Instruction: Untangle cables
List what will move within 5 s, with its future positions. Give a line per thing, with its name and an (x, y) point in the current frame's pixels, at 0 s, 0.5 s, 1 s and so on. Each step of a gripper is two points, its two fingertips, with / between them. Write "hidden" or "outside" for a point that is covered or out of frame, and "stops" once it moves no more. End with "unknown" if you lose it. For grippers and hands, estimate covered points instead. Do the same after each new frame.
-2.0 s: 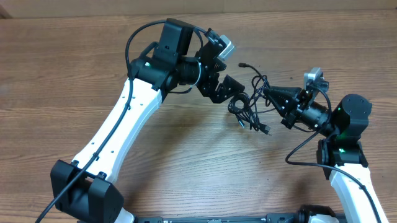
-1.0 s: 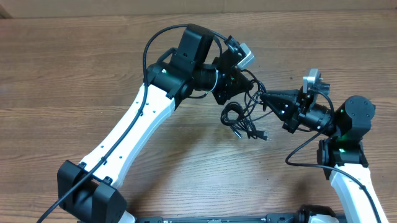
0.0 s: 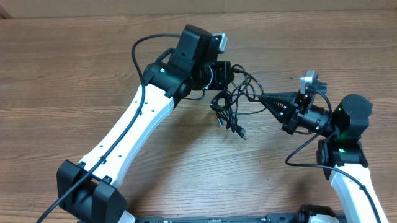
long black cable: (237, 99) (237, 109) (238, 119) (240, 121) (243, 121) (246, 121) (240, 121) stops
small coiled black cable: (224, 107) (227, 122) (230, 137) (232, 139) (233, 137) (234, 135) (226, 133) (225, 133) (226, 133) (225, 131) (229, 129)
robot's left gripper: (230, 76)/(230, 76) (215, 75)/(216, 75) (243, 99)/(243, 99) (248, 102)/(248, 102) (250, 100)/(250, 100) (255, 104)/(255, 104) (235, 74)/(235, 74) (230, 84)/(230, 84) (242, 103)/(242, 109) (237, 88)/(243, 119) (222, 69)/(238, 96)
robot's right gripper: (261, 97)/(261, 97) (260, 98)/(262, 96) (259, 99)/(266, 89) (262, 94)/(272, 84) (258, 99)/(268, 84) (260, 96)/(260, 96) (256, 108)/(256, 108) (256, 108)/(256, 108) (259, 104)/(259, 104) (256, 107)/(256, 107) (254, 113)/(254, 113)

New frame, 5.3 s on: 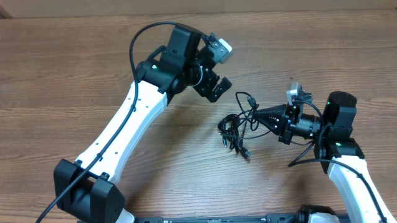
long black cable: (243, 122) (245, 125) (246, 128) (247, 130) (247, 129) (246, 129) (245, 129) (244, 129) (240, 116) (248, 108) (255, 105)
small coiled black cable: (231, 129) (234, 129) (237, 129) (238, 129) (238, 129) (237, 129) (235, 129) (234, 129) (231, 121) (240, 116) (247, 115)
robot's left gripper: (207, 64)/(229, 85) (209, 76)/(229, 98) (219, 97)/(228, 124) (219, 97)/(227, 125) (214, 96)/(223, 123) (206, 93)/(217, 121) (201, 91)/(213, 119) stops
robot's right gripper: (254, 114)/(254, 114) (254, 113)/(254, 113) (255, 109)/(255, 109) (253, 115)/(269, 104) (249, 131)/(263, 121) (243, 137)/(259, 122) (245, 141)/(252, 133) (248, 130)/(248, 130) (249, 96)/(249, 96) (257, 85)/(257, 85) (272, 74)/(272, 74)

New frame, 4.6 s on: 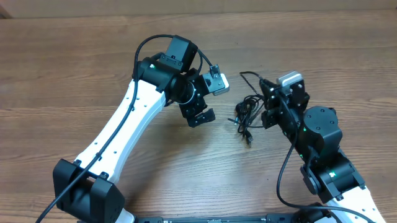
long black cable: (251, 107) (256, 104) (254, 103) (248, 101) (240, 104) (234, 107) (230, 121) (224, 125) (220, 131) (213, 135) (208, 134)
small coiled black cable: (244, 116) (249, 115) (246, 115) (242, 113) (233, 115) (232, 121) (240, 145) (237, 143) stops
robot's left gripper: (201, 91)/(213, 119) (201, 91)/(213, 119) (195, 85)/(208, 112) (224, 67)/(245, 84) (221, 59)/(244, 74) (183, 58)/(213, 68) (160, 61)/(191, 69) (163, 68)/(194, 77) (162, 74)/(193, 83) (153, 103)/(175, 125) (151, 100)/(161, 130)
robot's right gripper: (263, 82)/(263, 82) (271, 77)/(271, 77) (265, 79)/(265, 79) (263, 72)/(263, 72) (251, 72)/(251, 72) (249, 72)/(249, 72) (248, 77)/(248, 77) (249, 86)/(251, 86) (241, 94)/(255, 94) stops

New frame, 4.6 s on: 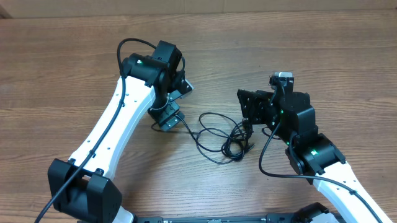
long black cable: (211, 136) (208, 134) (205, 132) (203, 131) (203, 131) (203, 130) (201, 129) (194, 123) (190, 116) (193, 110) (195, 105)
small coiled black cable: (237, 144) (237, 144) (237, 144) (237, 144) (236, 144) (234, 145) (230, 143) (223, 132) (217, 120) (219, 103) (221, 89)
robot's left gripper: (151, 101)/(171, 125) (160, 103)/(165, 133) (182, 98)/(185, 129) (170, 64)/(189, 87) stops
robot's right gripper: (240, 93)/(256, 93) (240, 93)/(256, 93) (241, 98)/(257, 98) (246, 128)/(262, 129) (240, 147)/(254, 148) (232, 151)/(246, 152) (232, 150)/(243, 150) (238, 148)/(238, 148) (221, 109)/(221, 109) (221, 86)/(221, 86) (220, 80)/(220, 80)

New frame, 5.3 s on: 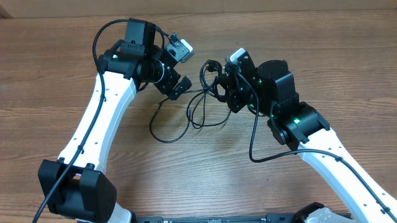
long black cable: (195, 104) (195, 105) (192, 105) (189, 107) (186, 110) (181, 111) (185, 108) (187, 107) (186, 106) (187, 107) (192, 109)
small coiled black cable: (221, 88) (221, 87) (216, 86) (212, 85) (206, 91) (200, 99) (207, 105) (211, 104) (209, 100) (208, 101) (211, 104)
robot's left gripper: (169, 64)/(190, 86) (179, 78)/(204, 82) (173, 80)/(200, 78) (179, 80)/(194, 79) (187, 80)/(187, 80) (181, 78)/(181, 78) (198, 77)/(198, 77) (205, 79)/(205, 79) (197, 70)/(198, 71) (203, 81)/(203, 81) (210, 80)/(210, 80)
robot's right gripper: (219, 78)/(219, 78) (219, 77)/(219, 77) (213, 76)/(213, 76) (209, 74)/(209, 74) (209, 77)/(209, 77) (206, 87)/(222, 73) (208, 93)/(227, 76) (213, 93)/(231, 80) (220, 93)/(220, 93) (211, 92)/(223, 83) (217, 93)/(217, 93)

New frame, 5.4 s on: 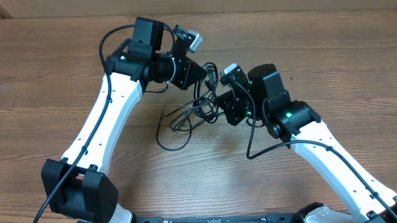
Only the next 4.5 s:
long black cable: (191, 108) (187, 107) (196, 111) (197, 111) (196, 111) (200, 116) (200, 119) (198, 117) (195, 116) (192, 117)
small coiled black cable: (207, 108) (204, 99) (212, 104) (212, 104) (211, 104) (211, 104) (209, 110) (202, 108) (196, 106) (197, 105)
robot's left gripper: (205, 73)/(205, 73) (199, 72)/(200, 72) (213, 80)/(213, 80) (214, 81)/(214, 81) (214, 81)/(214, 81) (218, 83)/(218, 83) (200, 79)/(200, 79) (185, 74)/(185, 74) (188, 76)/(188, 76) (189, 75)/(189, 75)
robot's right gripper: (216, 101)/(217, 101) (213, 104)/(218, 100) (215, 95)/(222, 89) (217, 87)/(222, 83) (219, 86)/(219, 86) (218, 87)/(218, 87) (220, 100)/(220, 100) (220, 102)/(220, 102) (213, 108)/(227, 96) (206, 107)/(218, 94)

